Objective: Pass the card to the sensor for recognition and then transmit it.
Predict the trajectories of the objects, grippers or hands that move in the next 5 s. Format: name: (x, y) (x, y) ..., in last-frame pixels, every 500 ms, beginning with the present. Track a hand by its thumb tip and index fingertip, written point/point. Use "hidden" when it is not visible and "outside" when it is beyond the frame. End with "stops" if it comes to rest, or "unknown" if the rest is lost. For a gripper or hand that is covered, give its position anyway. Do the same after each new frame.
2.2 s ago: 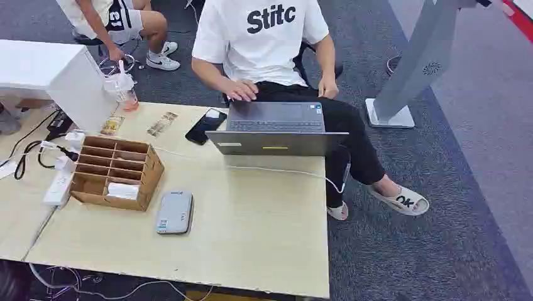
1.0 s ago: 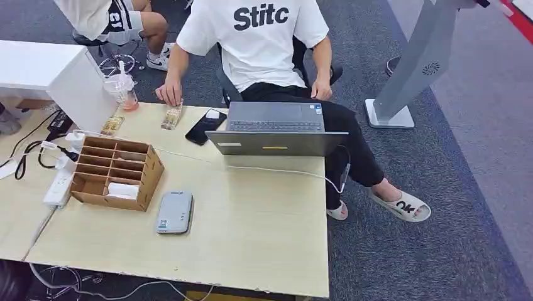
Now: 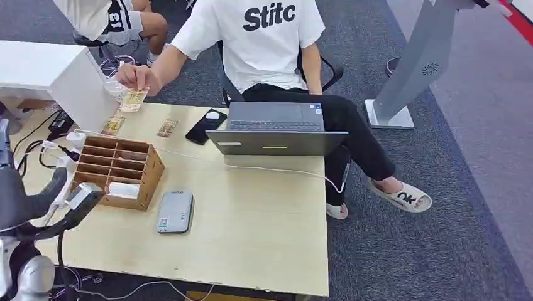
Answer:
yellow printed card: (133, 100) (78, 113) (68, 137) (93, 130) (119, 135) (145, 157) (172, 179) hidden hidden hidden hidden
brown printed card: (167, 128) (167, 128) (167, 128) (166, 128) (158, 138) (138, 163) (118, 189) hidden hidden hidden hidden
robot hand: (62, 170)/(4, 121) (59, 142)/(12, 88) (76, 146)/(36, 86) (98, 135)/(76, 106) (122, 138)/(112, 127) (148, 161)/(142, 149) (175, 183)/(171, 172) (176, 193)/(174, 181) (172, 199)/(169, 188) (167, 205)/(165, 195) (131, 167)/(123, 154)
human hand on the left: (142, 87)/(130, 88) (94, 101)/(78, 99) (83, 122)/(64, 116) (143, 118)/(128, 123) (169, 127)/(156, 138) (145, 156)/(133, 165) (121, 186)/(110, 192) (134, 169)/(123, 174) (155, 140)/(146, 144) (176, 111)/(169, 115) (138, 106)/(136, 118)

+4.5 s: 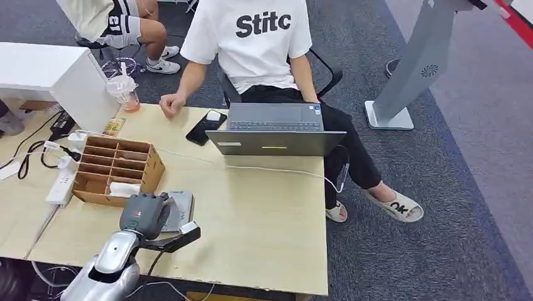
yellow printed card: hidden hidden (76, 108) (102, 111) (147, 116) (182, 120) stops
plastic cup with straw: (123, 91) (123, 91) (123, 91) (123, 91) (123, 91) (130, 88) (166, 69) (202, 51) (251, 22) (252, 19) (224, 32)
robot hand: (167, 205)/(165, 195) (131, 167)/(123, 154) (95, 128)/(81, 114) (93, 119)/(71, 94) (114, 131)/(81, 87) (128, 146)/(91, 87) (117, 176)/(97, 115) (106, 207)/(103, 143) (103, 213)/(98, 156) (111, 218)/(103, 165) (112, 216)/(103, 169)
human hand on the left: (176, 111)/(169, 115) (138, 106)/(136, 118) (101, 101)/(103, 122) (110, 102)/(111, 121) (151, 107)/(146, 117) (185, 105)/(176, 107) (193, 76)/(183, 72) (202, 47)/(190, 36) (246, 14)/(240, 5) (248, 10)/(242, 3) (225, 24)/(214, 15)

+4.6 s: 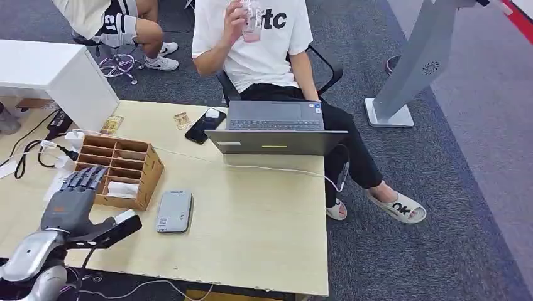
brown printed card: hidden hidden hidden hidden hidden (121, 191) (118, 189) (105, 162) (66, 144) (89, 128) (112, 113)
plastic cup with straw: (251, 19) (217, 36) (183, 52) (130, 83) (122, 94) stops
robot hand: (112, 219)/(105, 167) (112, 215)/(103, 169) (112, 211)/(101, 171) (112, 207)/(100, 173) (109, 198)/(101, 177) (109, 192)/(106, 181) (107, 190)/(103, 180) (89, 163)/(85, 153) (50, 146)/(42, 135) (55, 147)/(28, 120) (60, 147)/(13, 105)
human hand on the left: (247, 10)/(241, 3) (219, 27)/(208, 18) (191, 44)/(175, 32) (137, 73)/(118, 65) (152, 73)/(147, 61) (153, 144)/(132, 150) (153, 144)/(132, 150) (149, 139)/(127, 142) (67, 120)/(57, 138) (89, 113)/(78, 125) (111, 106)/(100, 112)

